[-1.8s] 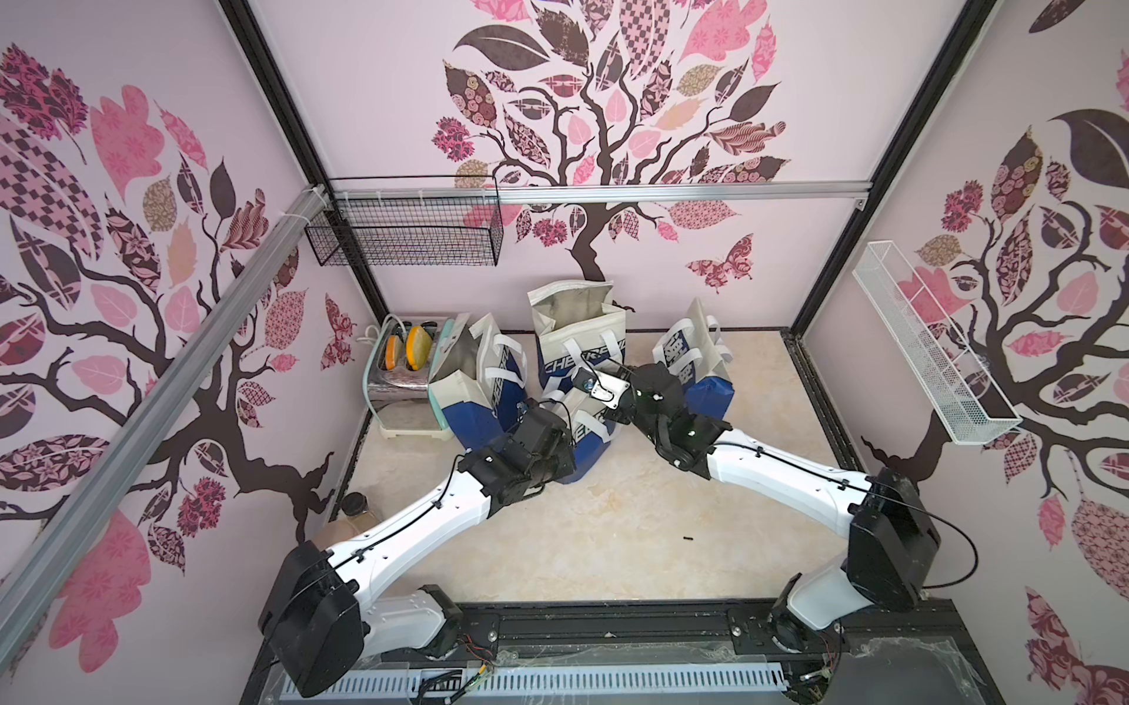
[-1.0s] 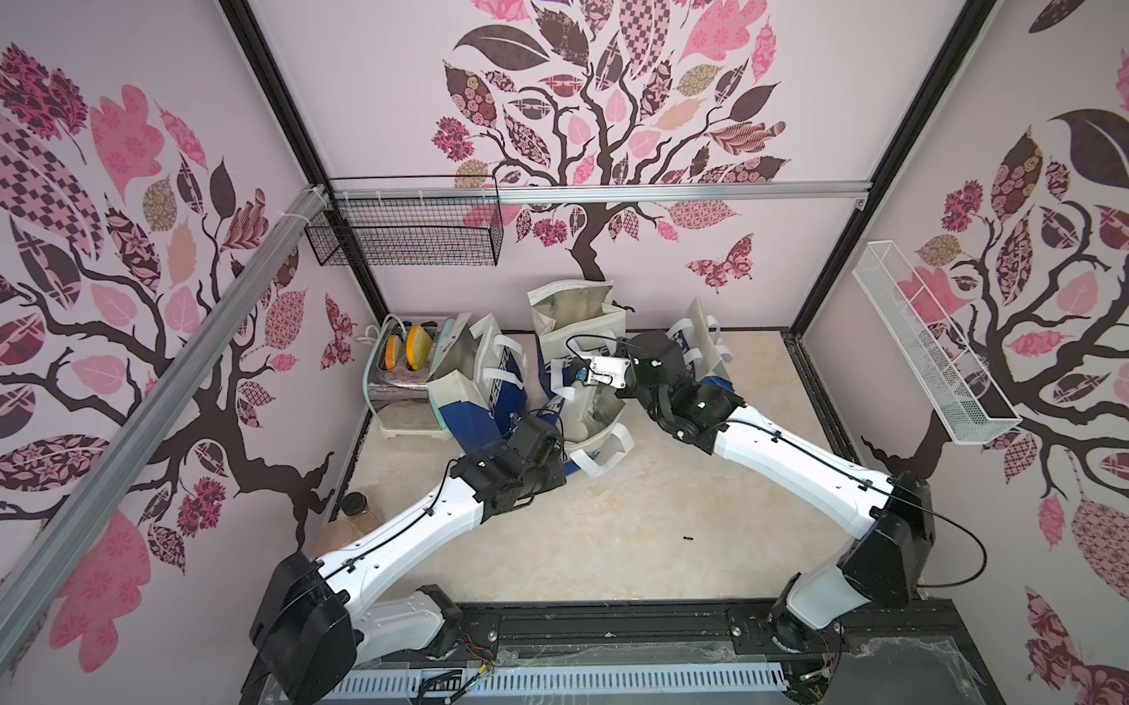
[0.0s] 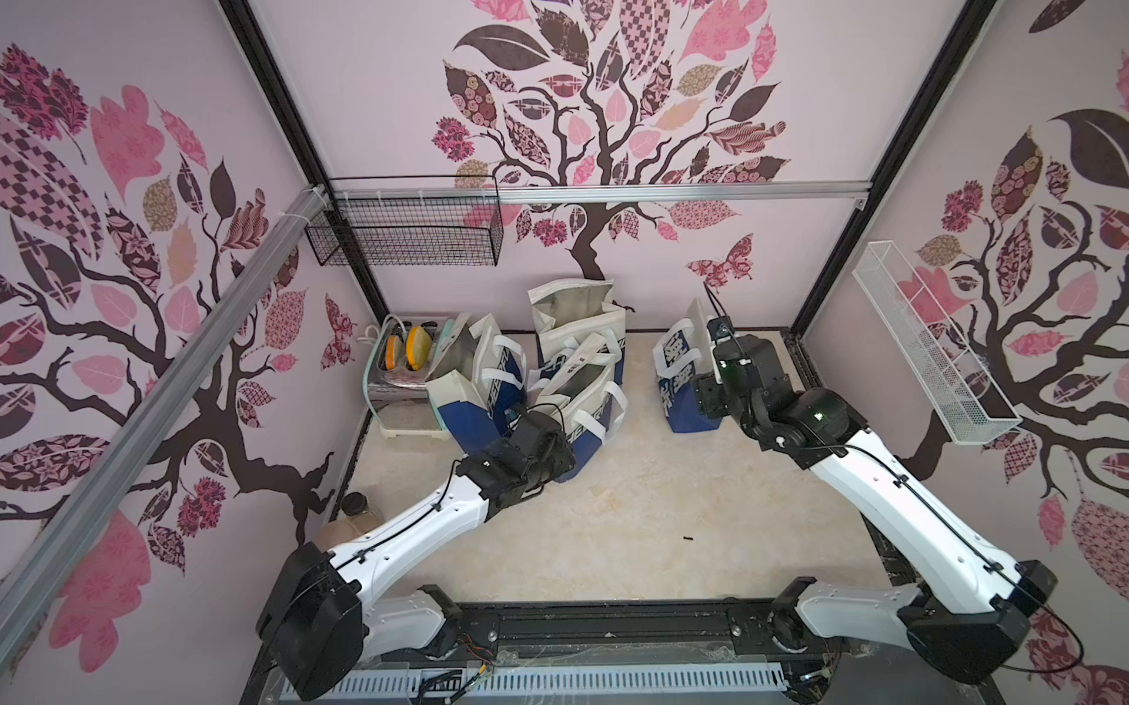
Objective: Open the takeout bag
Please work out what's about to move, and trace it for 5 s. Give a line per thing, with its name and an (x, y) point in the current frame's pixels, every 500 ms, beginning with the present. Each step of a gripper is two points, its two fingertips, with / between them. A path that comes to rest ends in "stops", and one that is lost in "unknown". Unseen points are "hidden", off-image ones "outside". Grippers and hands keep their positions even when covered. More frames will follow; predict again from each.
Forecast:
blue and white takeout bag: (692, 370) (692, 370) (692, 370) (692, 370) (692, 370) (693, 370) (693, 381) (692, 398) (696, 458) (681, 476) (677, 476)
robot's left gripper: (551, 460)/(573, 448) (528, 490)/(558, 480) (651, 472)/(683, 487) (689, 407)/(721, 418) (685, 387)/(713, 396) (683, 373)/(708, 381) (701, 370)/(706, 372) (692, 384)/(692, 384) (692, 464)/(692, 465) (616, 455)/(649, 483) (614, 504)/(645, 529)
robot's right gripper: (698, 380)/(738, 367) (711, 384)/(751, 381) (740, 360)/(782, 368) (811, 387)/(854, 401) (822, 409)/(867, 422) (822, 426)/(866, 436) (817, 428)/(862, 437) (812, 424)/(858, 430) (804, 425)/(850, 428) (771, 437)/(816, 432) (745, 436)/(785, 418)

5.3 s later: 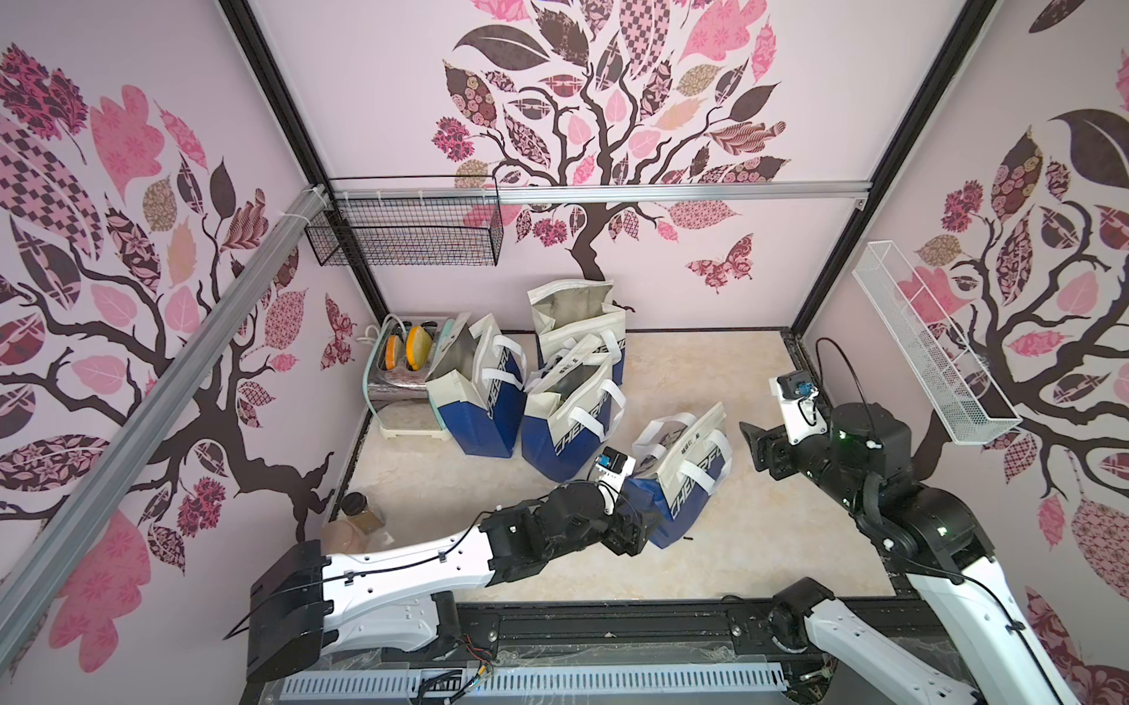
blue and white takeout bag: (677, 476) (679, 476) (692, 462) (702, 449) (699, 446) (706, 448) (709, 449) (709, 449) (708, 449) stops
robot's left gripper: (631, 497)/(662, 517) (648, 487)/(678, 502) (668, 479)/(686, 488) (686, 468)/(699, 474) (693, 465)/(700, 469) (697, 467)/(699, 468) (699, 468)/(699, 468) (700, 468)/(701, 468) (701, 467)/(701, 467) (694, 464)/(694, 464) (675, 455)/(675, 455)
robot's right gripper: (740, 425)/(780, 408) (748, 419)/(791, 403) (743, 418)/(786, 402) (720, 427)/(754, 406) (683, 459)/(703, 429) (689, 458)/(710, 430) (693, 454)/(713, 428) (695, 447)/(713, 425) (695, 440)/(709, 423) (697, 435)/(697, 435) (717, 393)/(717, 393)

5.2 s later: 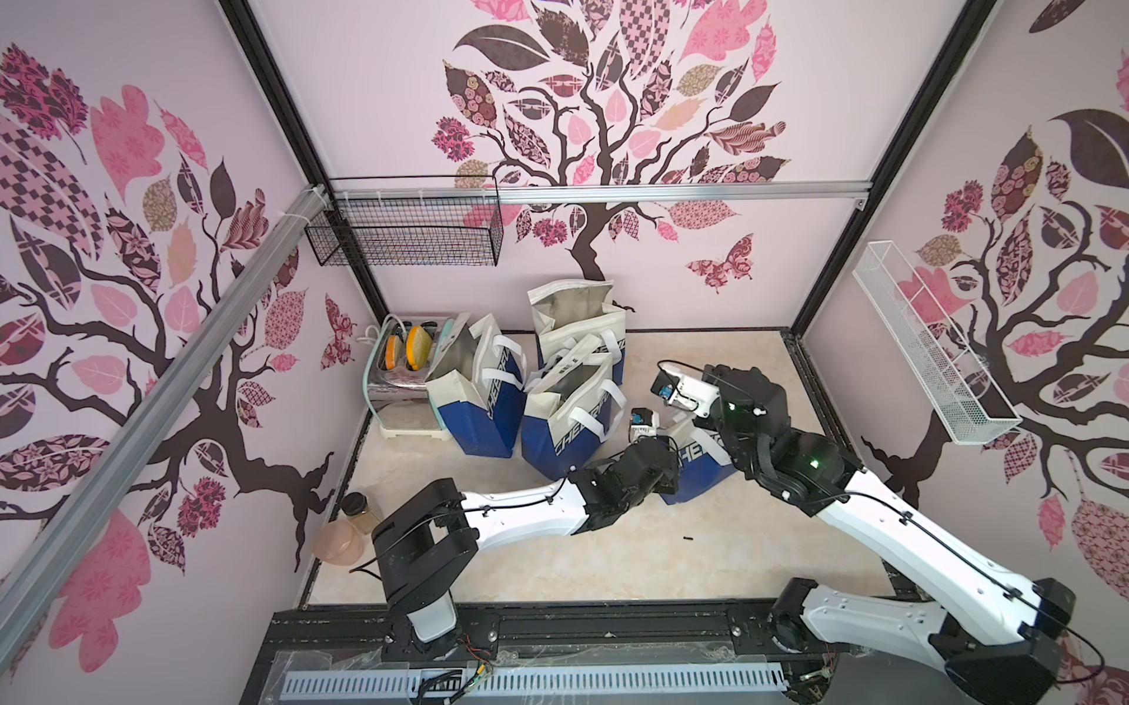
robot's right gripper: (708, 369)/(708, 368) (703, 407)/(733, 401) (666, 449)/(679, 459) (702, 415)/(728, 411) (692, 460)/(719, 433) (681, 440)/(707, 413) (674, 445)/(698, 416) (673, 435)/(694, 412) (676, 424)/(689, 411) (690, 426)/(699, 418) (689, 396)/(689, 396)

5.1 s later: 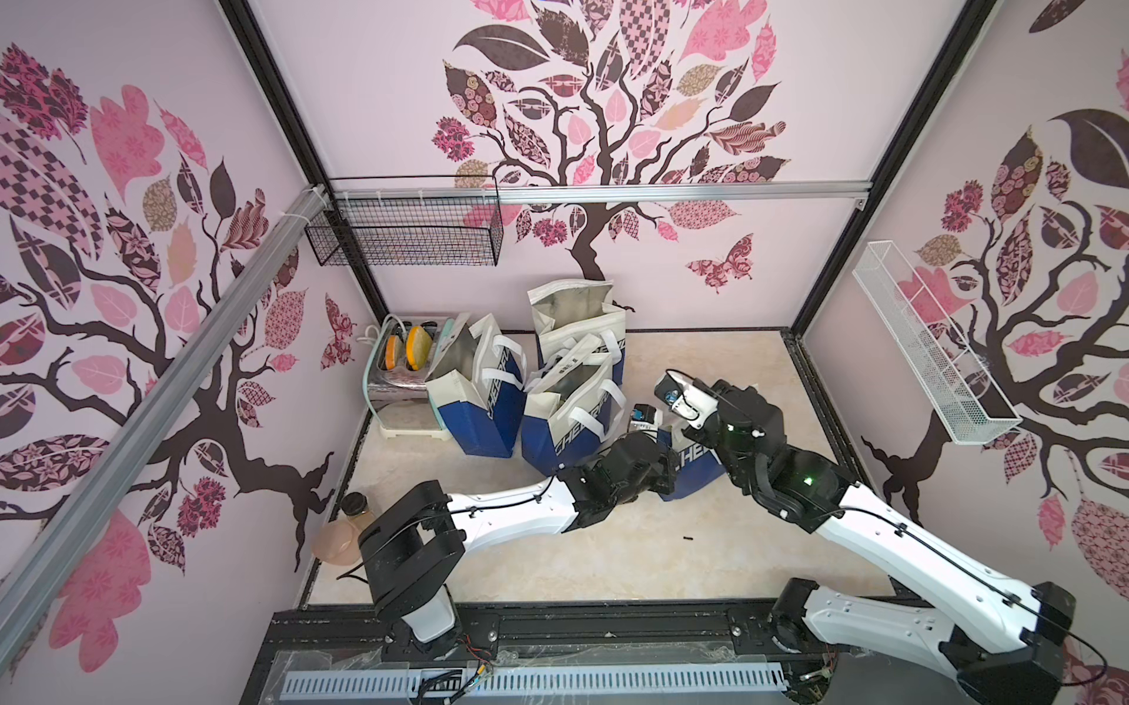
robot's right gripper: (696, 382)/(696, 382) (691, 457)/(714, 427) (677, 451)/(699, 423) (674, 440)/(692, 419) (676, 430)/(688, 416) (678, 425)/(678, 424) (690, 411)/(690, 411) (702, 385)/(702, 385) (720, 347)/(723, 344) (684, 437)/(706, 438) (694, 411)/(692, 428)

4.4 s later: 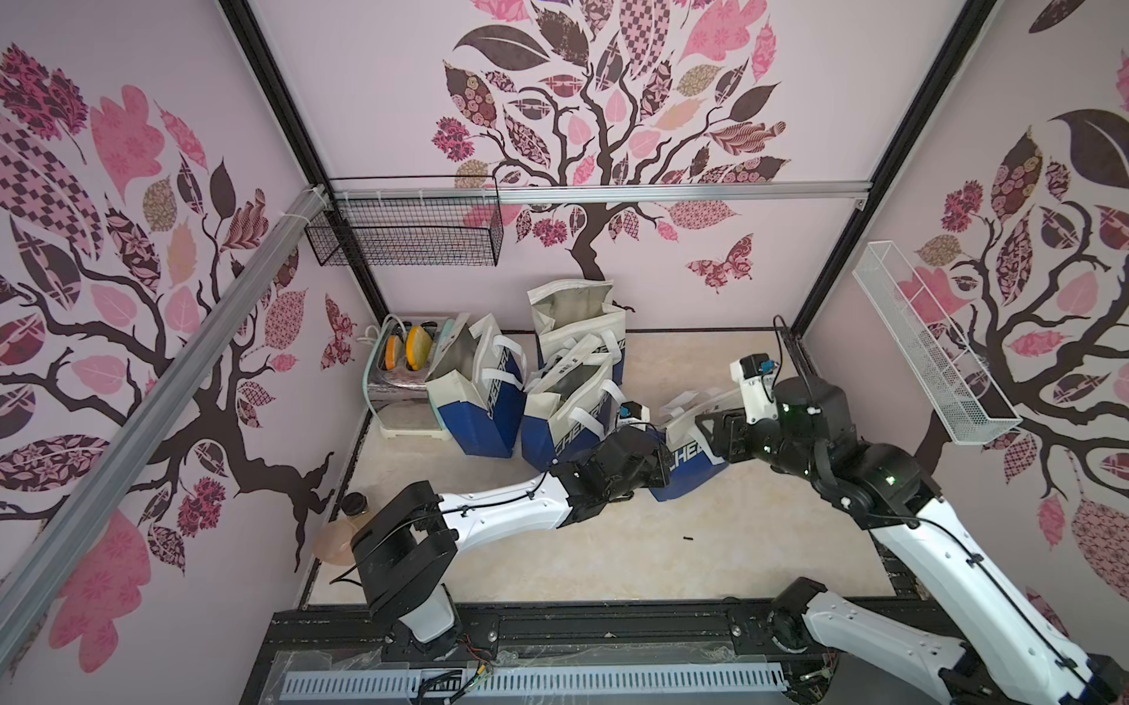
robot's right gripper: (696, 419)/(721, 414) (694, 413)/(694, 429) (698, 417)/(691, 433) (693, 422)/(686, 438) (691, 418)/(684, 431) (682, 414)/(675, 427) (689, 408)/(683, 418) (685, 399)/(680, 409) (681, 406)/(680, 407) (689, 397)/(689, 398) (720, 360)/(720, 360)

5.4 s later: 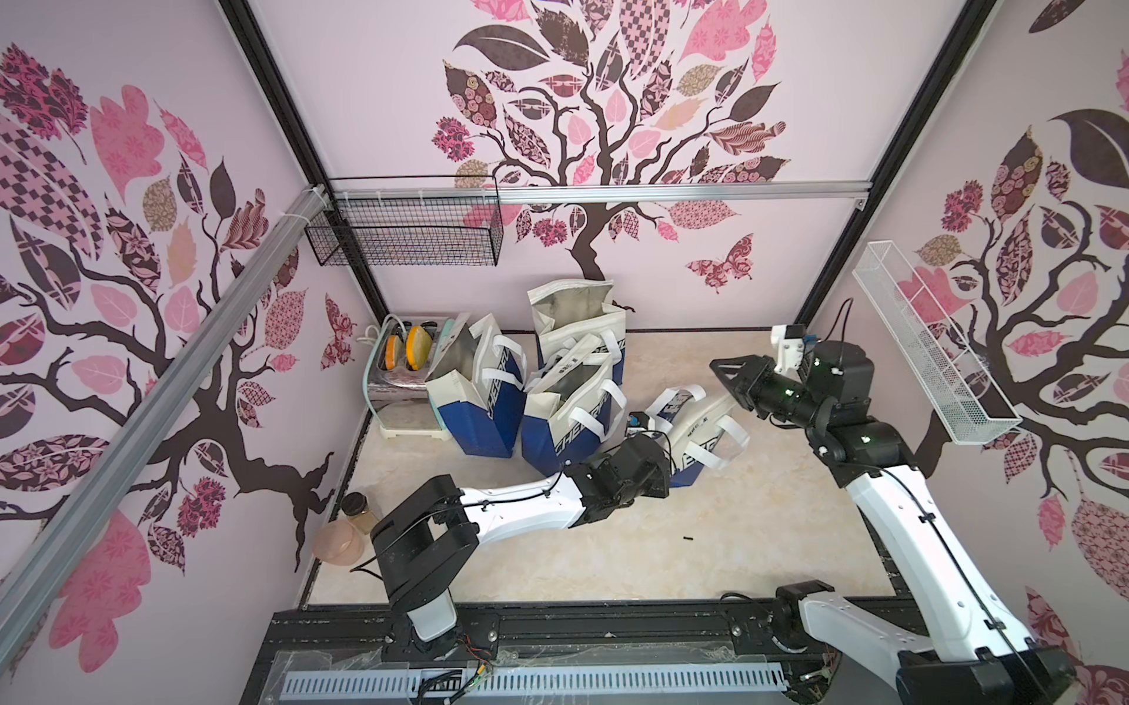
robot's right gripper: (711, 364)/(716, 370) (704, 404)/(703, 419) (703, 430)/(698, 445) (696, 432)/(690, 446) (692, 427)/(686, 440) (681, 429)/(676, 440) (676, 414)/(671, 424) (669, 423)/(667, 435) (667, 426)/(665, 434) (667, 419)/(667, 421) (670, 411)/(670, 411)

